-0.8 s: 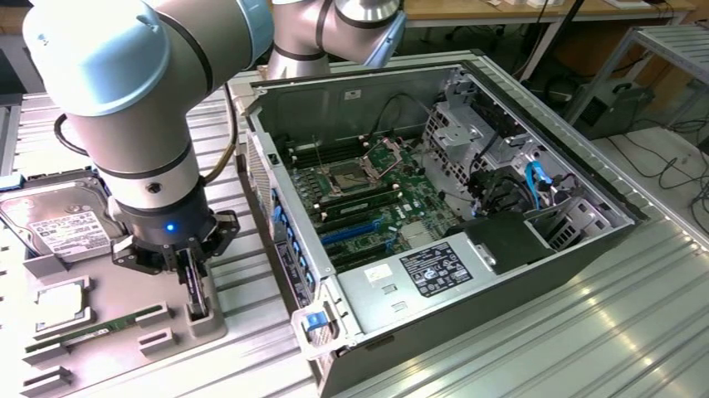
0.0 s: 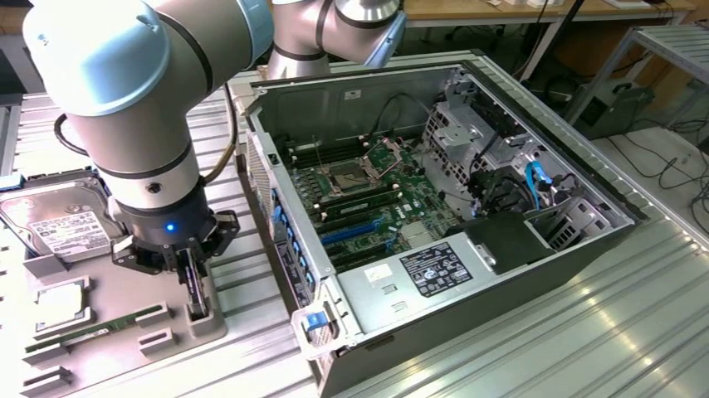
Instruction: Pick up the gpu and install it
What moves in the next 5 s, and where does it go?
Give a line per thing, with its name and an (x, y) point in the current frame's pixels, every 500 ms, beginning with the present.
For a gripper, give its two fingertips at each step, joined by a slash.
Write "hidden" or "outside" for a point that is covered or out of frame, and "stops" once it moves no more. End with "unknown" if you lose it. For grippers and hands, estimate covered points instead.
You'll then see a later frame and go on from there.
graphics card: (191, 280) (190, 278) (189, 276) (189, 274) (188, 273) (187, 271) (186, 268) (185, 265) (184, 260) (183, 256) (181, 252)
gripper: (203, 273)/(188, 278) (203, 273)/(188, 277) (202, 271)/(188, 275) (201, 268)/(187, 272) (200, 265)/(185, 269) (200, 263)/(185, 268) (199, 261)/(184, 266) (198, 258)/(183, 263) (197, 255)/(181, 260) (196, 250)/(179, 255) (194, 246)/(178, 251)

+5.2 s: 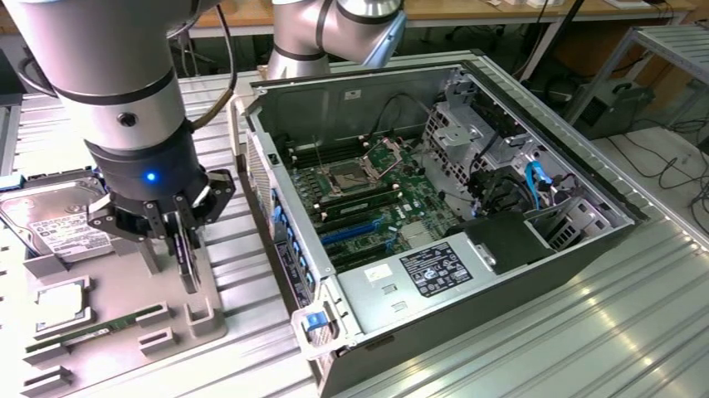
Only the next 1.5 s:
graphics card: (181, 250) (178, 243) (175, 236) (173, 229)
gripper: (193, 244)/(177, 249) (192, 239)/(175, 244) (189, 231)/(172, 236) (187, 225)/(169, 230)

